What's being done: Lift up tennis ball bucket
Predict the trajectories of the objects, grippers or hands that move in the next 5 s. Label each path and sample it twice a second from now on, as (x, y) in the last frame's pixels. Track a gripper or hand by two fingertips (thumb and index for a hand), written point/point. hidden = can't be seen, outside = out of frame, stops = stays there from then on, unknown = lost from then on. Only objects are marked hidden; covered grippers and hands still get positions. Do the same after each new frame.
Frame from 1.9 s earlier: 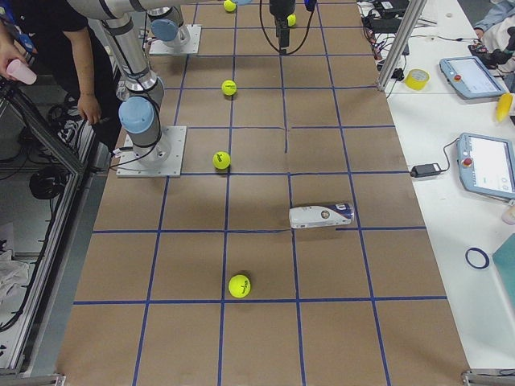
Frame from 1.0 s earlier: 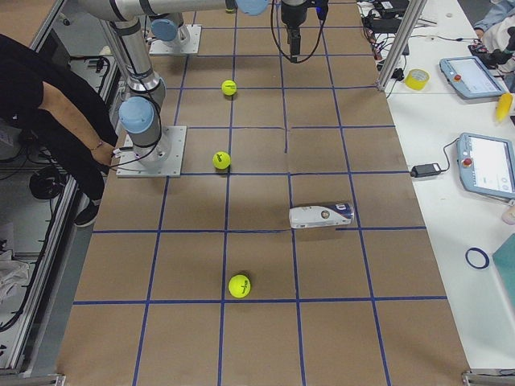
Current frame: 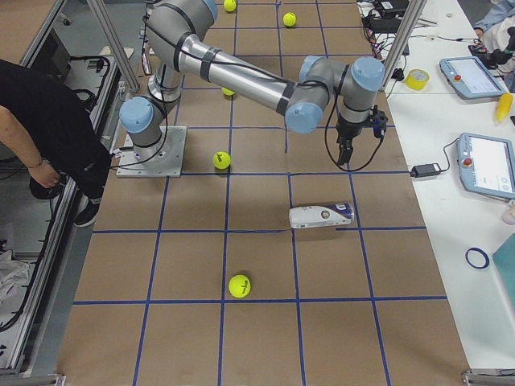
white tennis ball can: (321, 216) (321, 216) (321, 216) (321, 216) (321, 216) (321, 216) (321, 216) (322, 208) (323, 186) (321, 140) (318, 93)
hand on the right: (59, 178)/(51, 187) (73, 176)/(66, 185) (87, 175)/(81, 184) (89, 177)/(82, 184) (78, 181)/(70, 186) (74, 181)/(66, 187) (72, 180)/(63, 187) (60, 182)/(51, 189) (45, 191)/(37, 198) (35, 215)/(26, 222) (26, 238)/(16, 246)
robot's right gripper: (340, 143)/(340, 163) (346, 180)/(348, 202) (344, 198)/(349, 220) (344, 200)/(351, 221) (343, 203)/(351, 224) (343, 205)/(351, 226) (344, 206)/(350, 226) (345, 206)/(349, 224) (350, 172)/(357, 189) (340, 108)/(353, 119) (324, 69)/(340, 74)

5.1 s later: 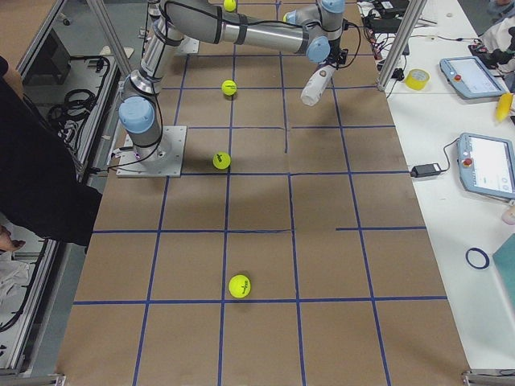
white tennis ball can: (318, 84) (308, 75) (298, 67) (295, 73) stops
robot's left gripper: outside outside outside outside outside outside outside (276, 4)/(278, 6) (285, 22)/(287, 22) (289, 41)/(289, 40) (288, 54)/(289, 54)
robot's right gripper: (320, 64)/(336, 68) (298, 49)/(314, 48) (289, 54)/(303, 51) (285, 59)/(300, 56) (283, 60)/(301, 57) (286, 53)/(304, 51) (294, 48)/(315, 50) (290, 42)/(311, 49) (289, 39)/(307, 49) (288, 39)/(302, 52) (292, 32)/(297, 48)

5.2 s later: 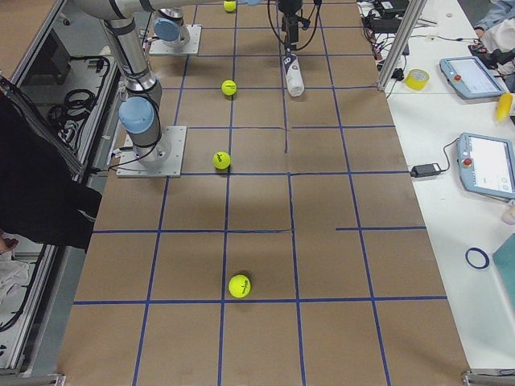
white tennis ball can: (293, 75) (294, 76) (296, 77) (304, 64) (313, 47) (312, 43) (309, 40) (308, 43) (307, 46) stops
hand on the right: (17, 241)/(8, 251) (14, 243)/(6, 252) (11, 244)/(4, 252) (12, 244)/(4, 252) (14, 243)/(5, 252) (18, 217)/(10, 225) (23, 187)/(16, 194) (41, 144)/(35, 150) (61, 125)/(57, 131) (77, 106)/(74, 112) (77, 92)/(74, 98)
robot's left gripper: (288, 58)/(289, 57) (287, 64)/(288, 63) (290, 65)/(291, 65) (305, 49)/(306, 48) (315, 32)/(315, 32) (314, 26)/(315, 26) (308, 30)/(308, 31) (307, 34)/(307, 34) (306, 37)/(306, 38) (306, 34)/(303, 40) (305, 18)/(300, 28)
robot's right gripper: (290, 34)/(293, 50) (282, 38)/(284, 54) stops

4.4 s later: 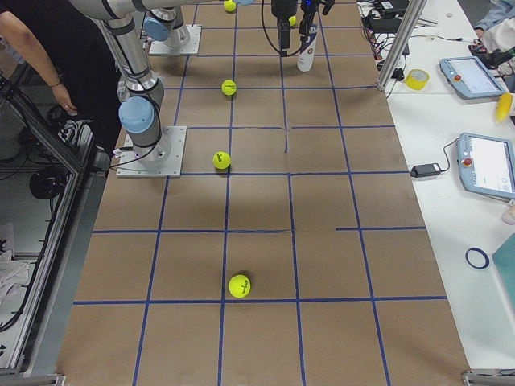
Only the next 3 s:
hand on the right: (76, 109)/(74, 115) (77, 95)/(74, 101) (75, 86)/(71, 92) (70, 81)/(66, 86) (73, 84)/(69, 91) (74, 88)/(69, 95) (74, 89)/(69, 96)
robot's left gripper: (306, 36)/(304, 40) (306, 21)/(300, 31) (301, 1)/(298, 11) outside outside outside outside

